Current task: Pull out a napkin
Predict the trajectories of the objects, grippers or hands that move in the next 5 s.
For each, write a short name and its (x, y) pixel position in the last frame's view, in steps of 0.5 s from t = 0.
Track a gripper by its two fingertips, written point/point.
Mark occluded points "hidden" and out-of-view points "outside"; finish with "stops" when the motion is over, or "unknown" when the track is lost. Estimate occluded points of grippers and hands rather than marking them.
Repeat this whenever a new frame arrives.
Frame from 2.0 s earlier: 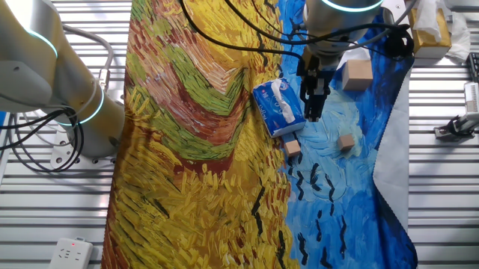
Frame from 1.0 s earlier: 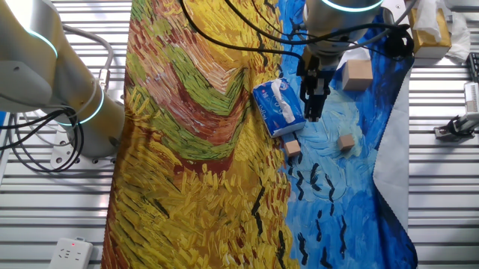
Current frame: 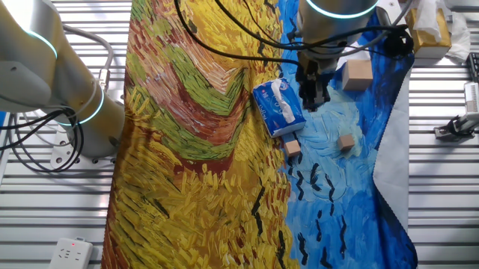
gripper: (302, 88)/(307, 110) (305, 99)/(305, 101) (306, 99)/(306, 99) (309, 94)/(309, 94) (308, 96)/(308, 96) (303, 102)/(303, 102) stops

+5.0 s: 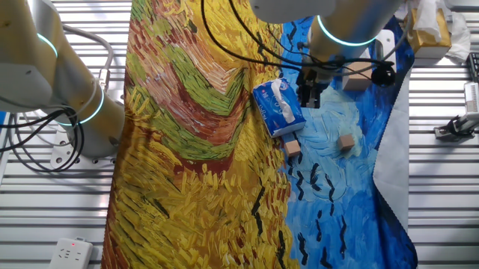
gripper: (300, 101)/(300, 101) (294, 99)/(294, 99) (287, 97)/(287, 97) (286, 91)/(286, 91) (285, 94)/(285, 94) (283, 95)/(283, 95) stops

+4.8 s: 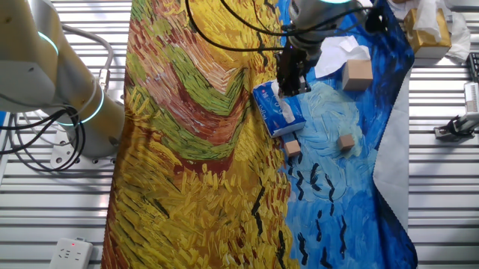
gripper: (283, 98)/(283, 98) (280, 98)/(280, 98) (279, 99)/(279, 99) (279, 98)/(279, 98) (278, 98)/(278, 98) (277, 99)/(277, 99) (277, 98)/(277, 98) (277, 98)/(277, 98) (270, 97)/(283, 100) (271, 100)/(284, 103) (275, 100)/(278, 101)

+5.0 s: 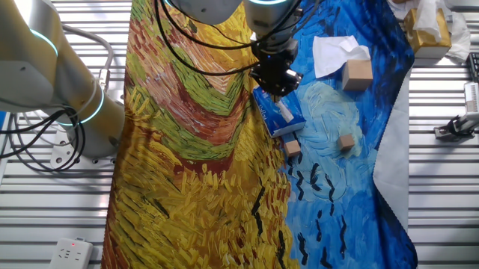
white napkin: (281, 104) (281, 104) (281, 104) (281, 104) (281, 104) (281, 104) (280, 104) (280, 103) (279, 102) (278, 100) (273, 98)
gripper: (276, 100)/(277, 100) (277, 100)/(277, 100) (277, 99)/(277, 99) (277, 98)/(277, 98) (277, 97)/(277, 97) (276, 97)/(276, 97) (277, 96)/(277, 96) (279, 92)/(279, 92) (278, 92)/(278, 92) (276, 86)/(276, 86) (276, 82)/(276, 82)

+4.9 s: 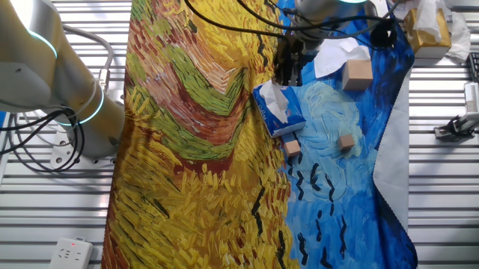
white napkin: (274, 99) (272, 95) (269, 92) (270, 86) (281, 73) (291, 76) (302, 73) (307, 67) (313, 59) (320, 50) (323, 46)
gripper: (276, 82)/(276, 82) (275, 79)/(275, 79) (273, 74)/(273, 74) (277, 61)/(277, 61) (291, 53)/(291, 53) (301, 58)/(301, 58) (313, 58)/(313, 58) (319, 51)/(319, 51) (323, 44)/(323, 44) (331, 33)/(331, 33) (334, 30)/(334, 30)

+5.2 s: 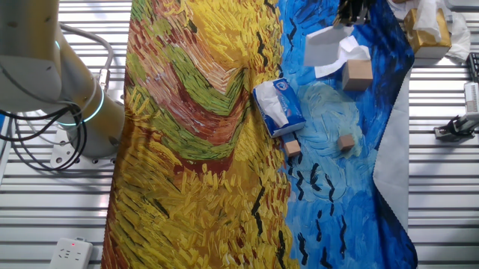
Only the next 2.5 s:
white napkin: (324, 45) (323, 44) (324, 44) (324, 46) (319, 52) (317, 55)

